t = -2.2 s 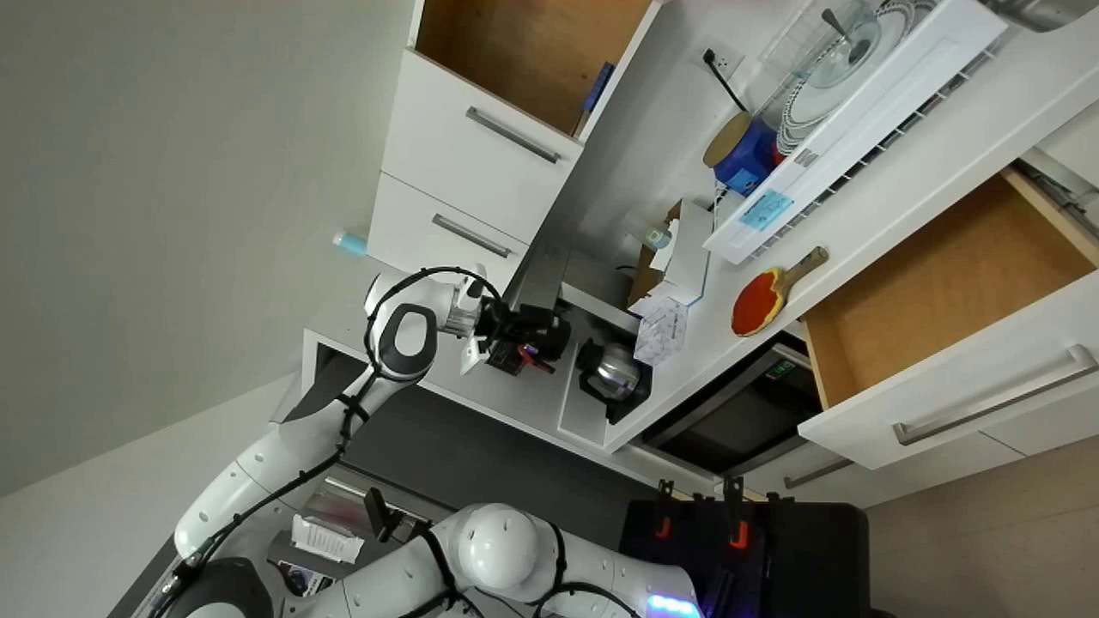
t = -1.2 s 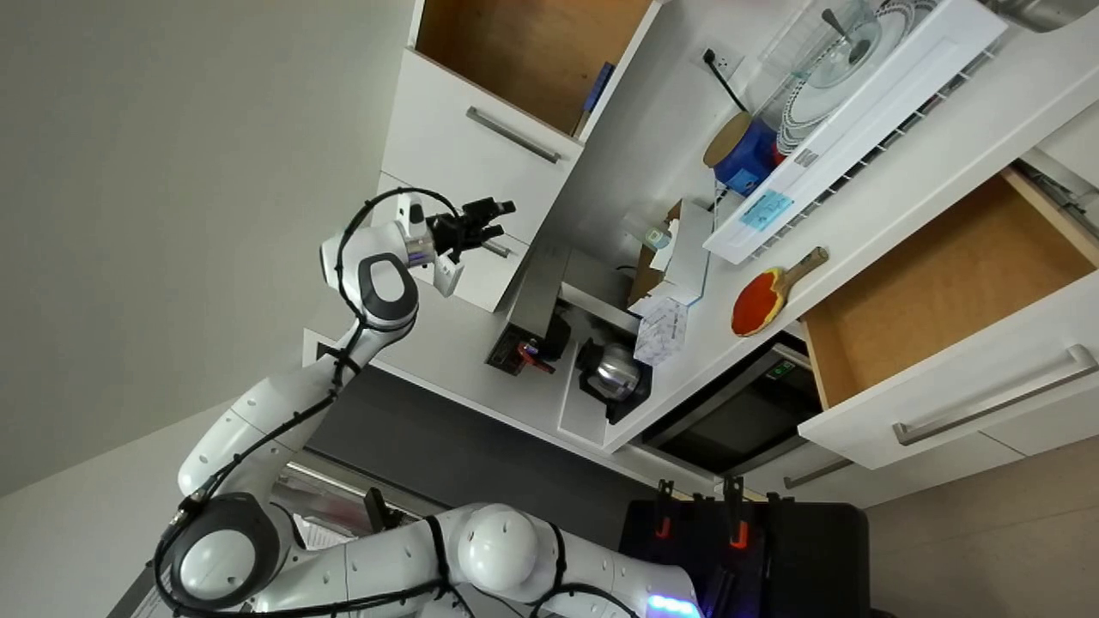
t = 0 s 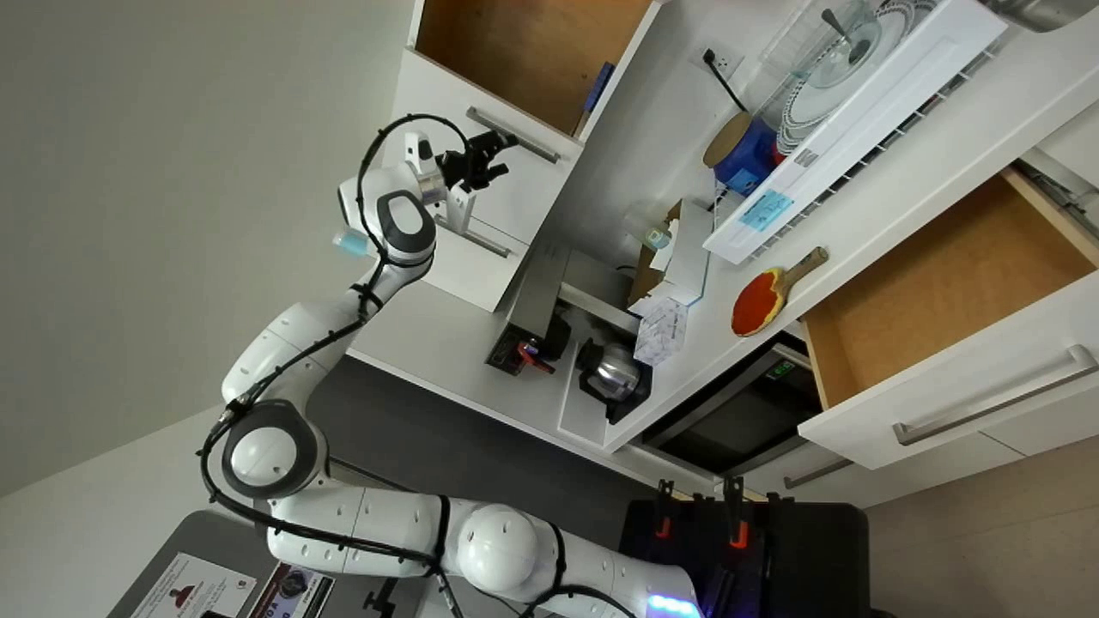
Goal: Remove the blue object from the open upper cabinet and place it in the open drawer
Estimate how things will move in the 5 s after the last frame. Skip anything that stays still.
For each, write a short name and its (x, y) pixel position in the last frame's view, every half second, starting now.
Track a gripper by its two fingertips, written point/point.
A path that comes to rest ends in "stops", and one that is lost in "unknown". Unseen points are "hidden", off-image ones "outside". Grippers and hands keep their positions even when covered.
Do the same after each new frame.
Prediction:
blue rectangular eraser: (599, 88) (599, 88) (599, 88) (599, 88) (599, 88) (599, 88) (599, 88) (599, 87) (596, 73) (590, 57) (589, 77)
gripper: (515, 140)/(506, 167) (531, 103)/(523, 133) (546, 86)/(538, 117) (563, 84)/(552, 114) (581, 84)/(567, 114) (582, 84)/(567, 114) (589, 84)/(575, 114) (596, 89)/(585, 111) (594, 82)/(586, 100) (581, 62)/(576, 81) (577, 87)/(572, 105)

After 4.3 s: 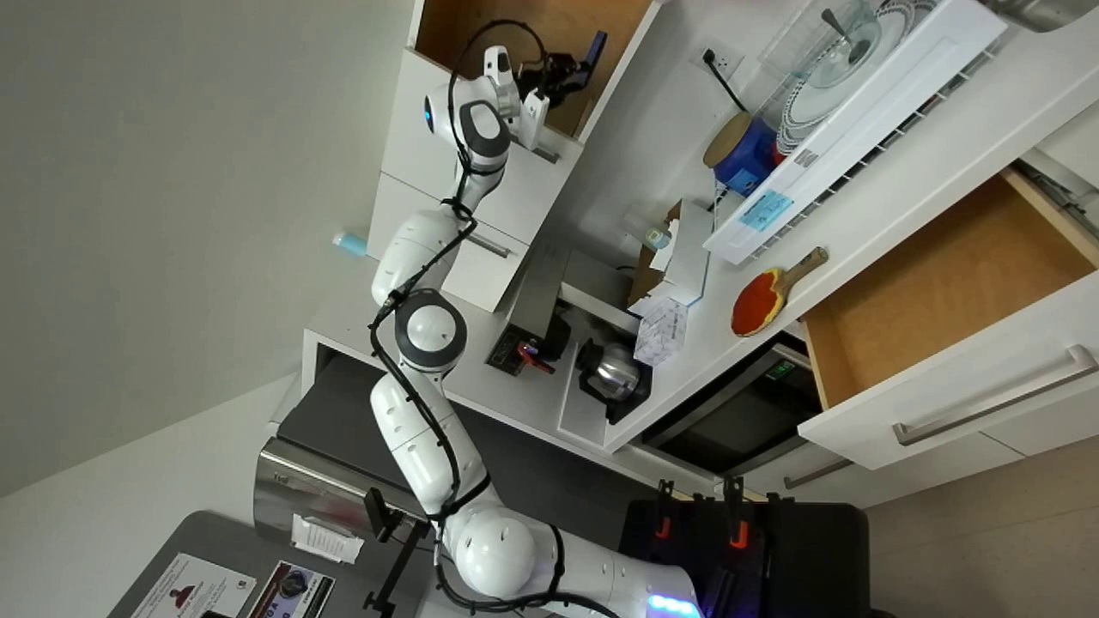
blue rectangular eraser: (592, 55) (586, 61) (598, 116) (611, 173) (632, 187) (667, 206) (717, 238) (742, 255) (766, 271) (795, 282) (831, 316)
gripper: (586, 65)/(581, 84) (576, 73)/(572, 92) (585, 137)/(581, 150) (596, 187)/(592, 196) (603, 187)/(598, 196) (646, 215)/(639, 220) (702, 251)/(691, 253) (740, 279)/(727, 279) (740, 279)/(728, 279) (772, 292)/(757, 291) (808, 323)/(792, 319)

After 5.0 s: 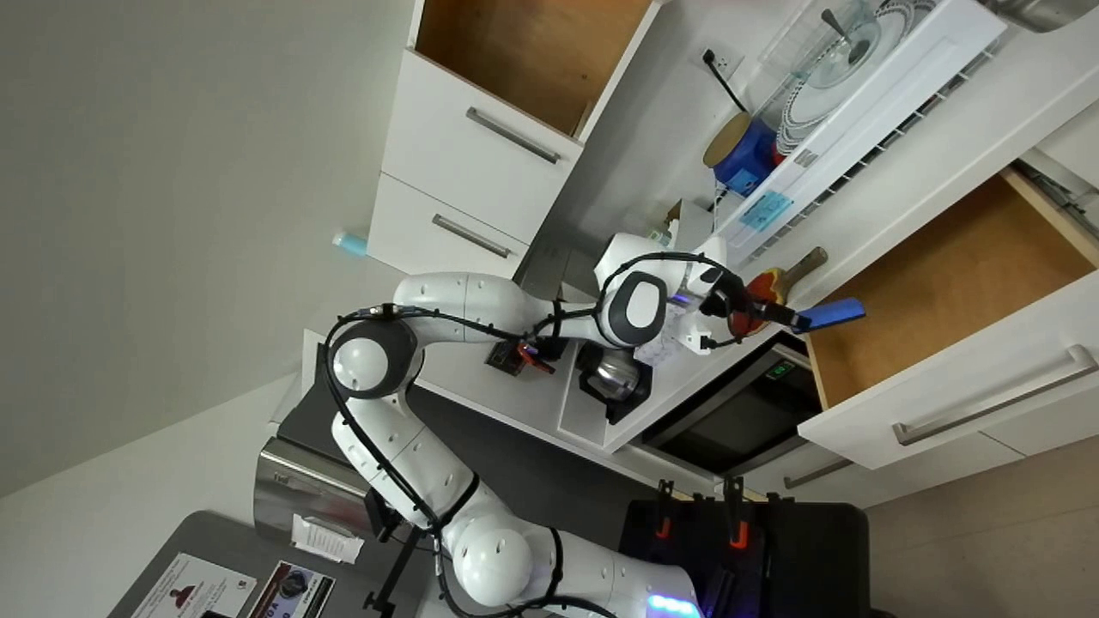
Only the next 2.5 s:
blue rectangular eraser: (831, 316) (862, 322) (893, 331) (918, 339) stops
gripper: (808, 323)/(792, 319) (841, 332)/(822, 327) (867, 328)/(848, 322) (882, 323)/(852, 314) (874, 320)/(838, 312) (842, 324)/(805, 318)

